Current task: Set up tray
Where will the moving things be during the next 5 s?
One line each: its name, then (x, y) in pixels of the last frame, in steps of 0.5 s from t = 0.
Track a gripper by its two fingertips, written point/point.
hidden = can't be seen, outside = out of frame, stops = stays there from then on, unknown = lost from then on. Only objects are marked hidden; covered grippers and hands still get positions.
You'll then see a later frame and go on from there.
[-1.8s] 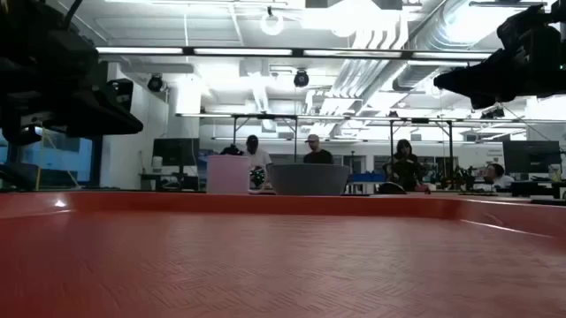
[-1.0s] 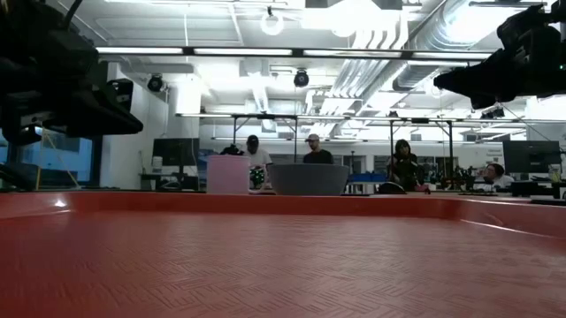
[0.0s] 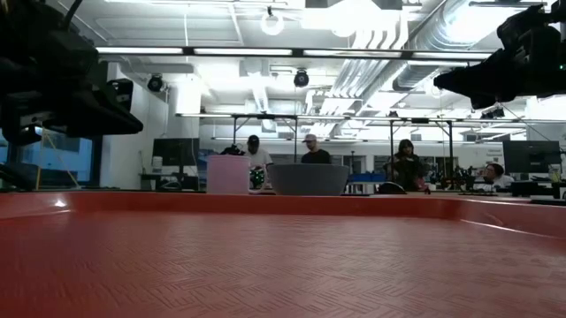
robot's left gripper: (141, 127)/(135, 130) (145, 128)/(140, 129) (145, 124)/(141, 120) (164, 56)/(162, 51) (166, 22)/(166, 20) (165, 10)/(164, 7) (165, 14)/(165, 12) (165, 18)/(165, 16) (165, 26)/(165, 24) (165, 32)/(164, 30) (162, 41)/(161, 39)
robot's right gripper: (434, 86)/(434, 86) (434, 86)/(434, 86) (434, 84)/(434, 84) (435, 53)/(435, 53) (449, 10)/(449, 10) (462, 1)/(462, 1) (455, 17)/(455, 17) (432, 12)/(433, 14) (353, 30)/(357, 34) (291, 75)/(297, 82) (253, 122)/(260, 129)

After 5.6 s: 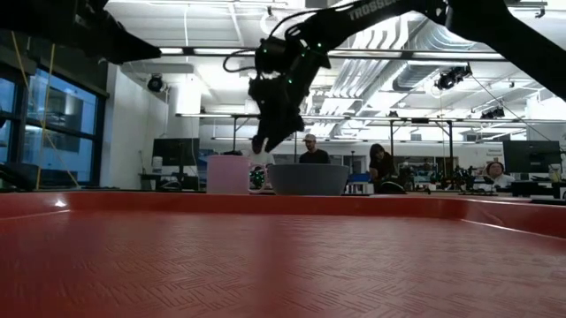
pink mug: (231, 175) (231, 175) (231, 175) (231, 175) (232, 175) (225, 140) (276, 84) (342, 81) (388, 138) (409, 165) (410, 168)
robot's right gripper: (257, 145)/(265, 150) (254, 157)/(262, 162) (250, 173)/(258, 178) (251, 176)/(257, 178) (253, 176)/(253, 176) (243, 145)/(244, 145) (294, 62)/(295, 63) (389, 61)/(390, 63) (447, 148)/(449, 150) (455, 145)/(457, 149) (446, 126)/(453, 145)

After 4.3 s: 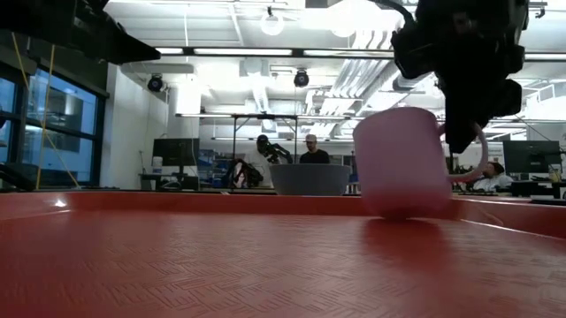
robot's right gripper: (452, 146)/(453, 148) (452, 141)/(458, 153) (439, 84)/(447, 112) (427, 92)/(446, 100) (488, 96)/(508, 90) (492, 112)/(510, 114) (473, 134)/(492, 138) (452, 165)/(472, 174) (451, 180)/(473, 190) (447, 170)/(470, 179) (472, 156)/(501, 168)

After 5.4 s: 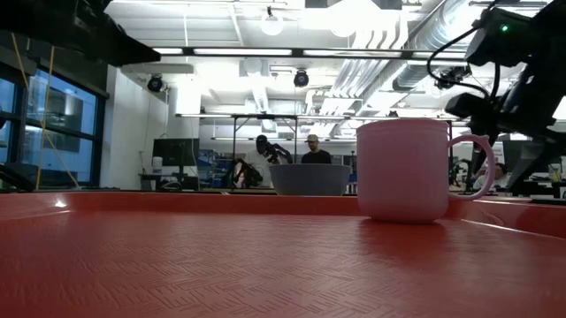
orange plate: (453, 200) (453, 200) (453, 200) (453, 200) (453, 200) (453, 200) (453, 200) (453, 200) (458, 198) (433, 171) (417, 133)
robot's right gripper: (475, 176)/(507, 187) (488, 175)/(511, 180) (505, 202)/(504, 195) (480, 210)/(470, 197) (477, 209)/(470, 196) (465, 208)/(458, 195) (466, 217)/(461, 204) (464, 212)/(463, 208) (458, 205)/(458, 204) (416, 145)/(416, 145) (401, 98)/(401, 98)

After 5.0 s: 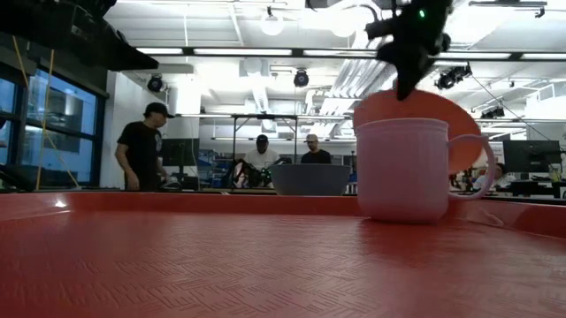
orange plate: (417, 133) (363, 81) (313, 63) (263, 45) (223, 43) (223, 111) (214, 198) (212, 216) stops
robot's left gripper: (157, 65)/(155, 64) (157, 65)/(155, 64) (157, 65)/(155, 64) (158, 63)/(156, 61) (158, 62)/(157, 60) (158, 62)/(156, 60) (158, 62)/(156, 60) (151, 69)/(148, 67) (149, 69)/(146, 66) (144, 63)/(139, 60) (142, 62)/(137, 59)
robot's right gripper: (401, 98)/(401, 98) (355, 31)/(355, 31) outside outside outside outside outside (295, 18)/(295, 18) (487, 37)/(487, 37) (426, 129)/(458, 150) (292, 130)/(315, 143)

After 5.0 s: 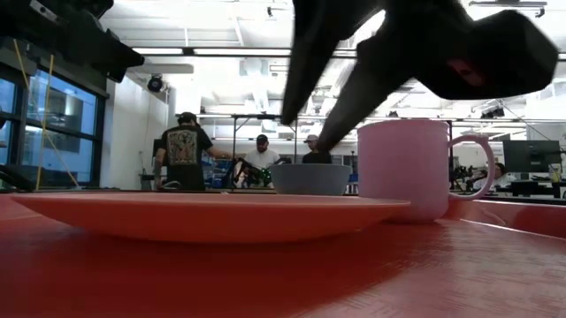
orange plate: (212, 216) (212, 216) (212, 216) (212, 216) (212, 216) (212, 216) (222, 218) (273, 233) (332, 240) stops
robot's right gripper: (292, 130)/(315, 143) (260, 152)/(260, 152) (244, 145)/(244, 145) (226, 52)/(226, 53) (250, 183)/(250, 183) (265, 210)/(265, 210) (278, 250)/(278, 250) (518, 302)/(518, 302) (487, 207)/(487, 207) outside (278, 38)/(278, 38)

